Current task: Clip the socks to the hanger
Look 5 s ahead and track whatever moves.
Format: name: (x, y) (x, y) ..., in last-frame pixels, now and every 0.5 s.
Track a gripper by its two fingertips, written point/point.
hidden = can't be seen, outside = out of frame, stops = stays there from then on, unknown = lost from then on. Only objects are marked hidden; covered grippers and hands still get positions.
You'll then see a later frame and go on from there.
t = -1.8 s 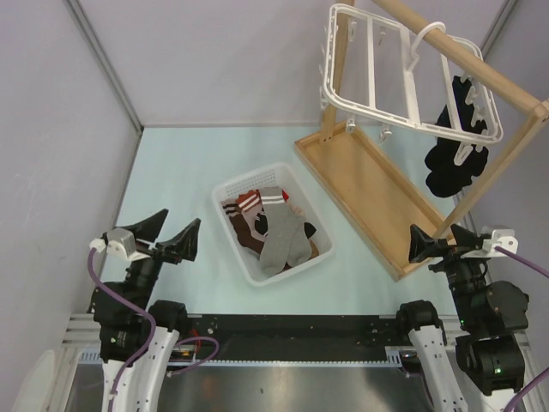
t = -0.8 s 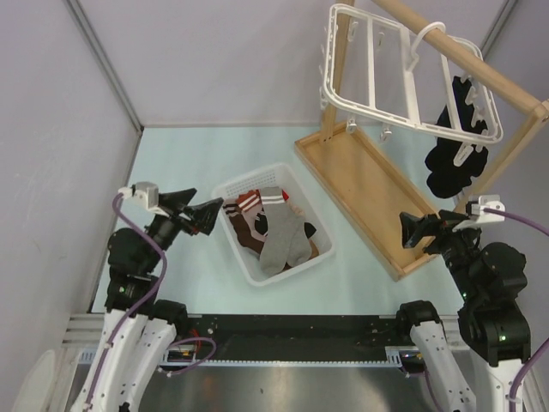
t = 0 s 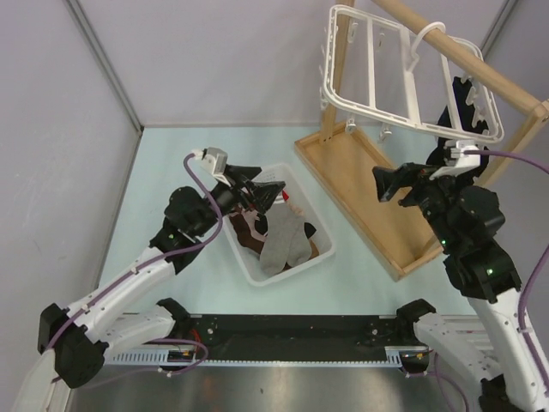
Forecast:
pair of black socks: (456, 142) (461, 142) (460, 137) (460, 137) (461, 135) (461, 129) (461, 123) (461, 122) (464, 127) (468, 122) (463, 116)
robot's left gripper: (261, 168)/(283, 181) (276, 159)/(298, 172) (294, 156)/(316, 172) (310, 154)/(331, 170) (317, 154)/(338, 172) (325, 153)/(345, 173) (347, 149)/(362, 173) (366, 140)/(379, 160) (380, 138)/(388, 152) (388, 147)/(389, 149) (391, 150)/(393, 152)
robot's right gripper: (374, 167)/(408, 164) (365, 150)/(407, 149) (390, 131)/(426, 134) (377, 133)/(410, 134) (386, 130)/(414, 133) (396, 131)/(405, 133) (399, 132)/(404, 132) (392, 135)/(397, 135) (390, 137)/(395, 137) (391, 138)/(396, 138) (403, 136)/(419, 141)

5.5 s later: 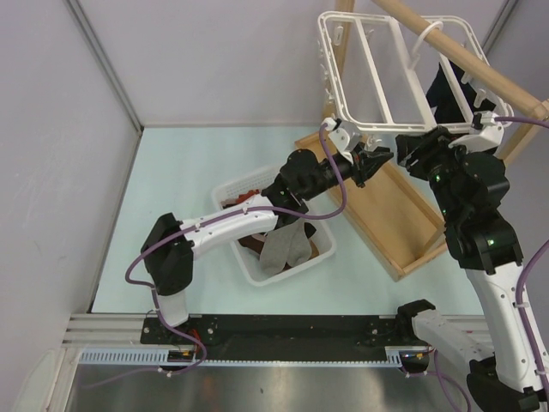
pair of black socks: (458, 110) (462, 112) (466, 120) (463, 122) (462, 121) (462, 124) (463, 127) (463, 126) (463, 123) stops
robot's left gripper: (390, 151)/(392, 153) (389, 148)/(391, 151) (372, 166)/(383, 182) (382, 185)/(391, 210) (378, 147)/(384, 161) (381, 151)/(384, 163) (386, 151)/(387, 156) (386, 151)/(387, 155) (389, 150)/(391, 152) stops
robot's right gripper: (401, 136)/(416, 142) (413, 136)/(420, 139) (409, 139)/(413, 140) (394, 143)/(398, 143) (388, 145)/(392, 144) (383, 145)/(387, 144) (381, 144)/(385, 143) (375, 146)/(392, 141) (393, 140)/(409, 141) (399, 137)/(411, 142) (402, 137)/(409, 140)

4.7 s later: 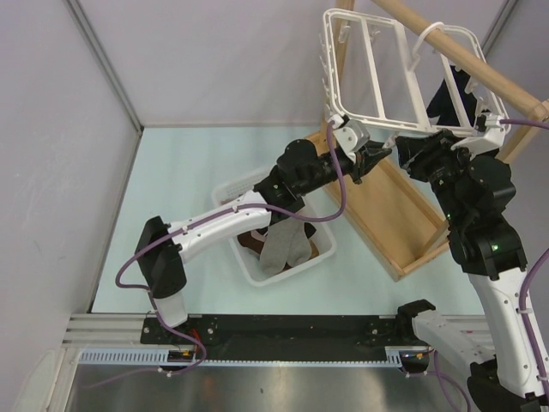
robot's left gripper: (389, 147)/(391, 149) (389, 146)/(390, 149) (383, 149)/(385, 151) (373, 155)/(390, 177) (371, 139)/(386, 161) (384, 144)/(390, 154) (386, 147)/(386, 147) (386, 147)/(386, 147) (386, 149)/(386, 149) (381, 149)/(385, 154) (325, 170)/(346, 193)
robot's right gripper: (401, 137)/(410, 141) (400, 136)/(408, 140) (402, 138)/(402, 139) (403, 138)/(403, 138) (399, 136)/(399, 136) (398, 136)/(398, 136) (393, 137)/(407, 139) (388, 137)/(411, 139) (378, 137)/(396, 138) (390, 138)/(392, 138) (394, 138)/(396, 138)

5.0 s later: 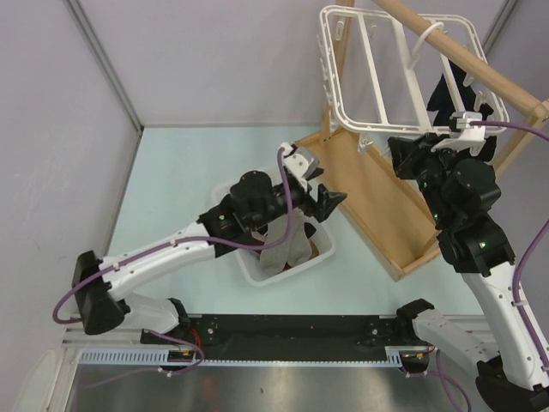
grey sock with white stripes: (277, 232) (277, 232) (277, 232) (277, 232) (277, 232) (277, 232) (277, 232) (272, 228) (287, 211) (335, 201) (359, 185)
robot's left gripper: (324, 170)/(346, 193) (253, 186)/(284, 188) (262, 191)/(281, 191) (271, 197)/(275, 197) (269, 195)/(272, 195) (268, 200)/(276, 200) (271, 200)/(271, 200) (261, 182)/(261, 182) (285, 177)/(285, 177) (344, 185)/(344, 185) (372, 166)/(372, 166)

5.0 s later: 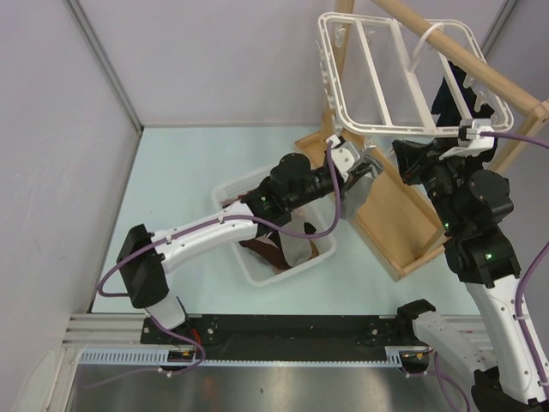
grey sock with white stripes: (359, 185) (359, 184) (363, 181) (365, 181) (377, 181) (389, 182) (379, 185) (366, 183) (370, 185) (381, 188) (391, 191)
robot's left gripper: (371, 167)/(371, 167) (375, 160)/(375, 160) (378, 157)/(378, 157) (381, 159)/(381, 159) (375, 152)/(387, 168) (358, 146)/(379, 173) (343, 125)/(368, 145) (349, 131)/(359, 139) (354, 137)/(358, 141) (362, 151)/(366, 155) (367, 153)/(370, 157)
robot's right gripper: (398, 141)/(400, 141) (396, 141)/(398, 141) (394, 141)/(397, 141) (391, 142)/(399, 141) (379, 150)/(401, 147) (381, 149)/(403, 147) (382, 149)/(404, 147) (383, 149)/(405, 147) (384, 154)/(405, 150) (364, 156)/(382, 146) (359, 147)/(375, 141)

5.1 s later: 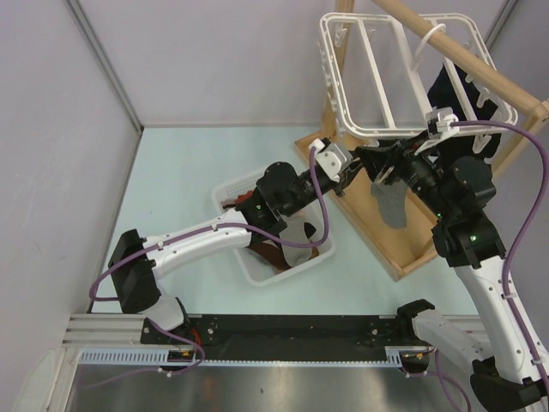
grey sock with white stripes: (392, 191) (386, 194) (388, 194) (378, 192) (390, 194) (377, 192) (390, 193) (378, 193) (389, 193) stops
grey sock with white stripes: (289, 230) (289, 230) (289, 230) (289, 230) (289, 230) (289, 230) (289, 230) (286, 225) (297, 199) (330, 193) (345, 185)
robot's left gripper: (367, 153)/(370, 157) (365, 152)/(372, 160) (315, 160)/(341, 182) (253, 186)/(279, 188) (261, 190)/(277, 191) (266, 195)/(271, 195) (264, 187)/(266, 187) (265, 183)/(266, 183) (293, 164)/(293, 165) (336, 162)/(337, 163) (351, 161)/(351, 162)

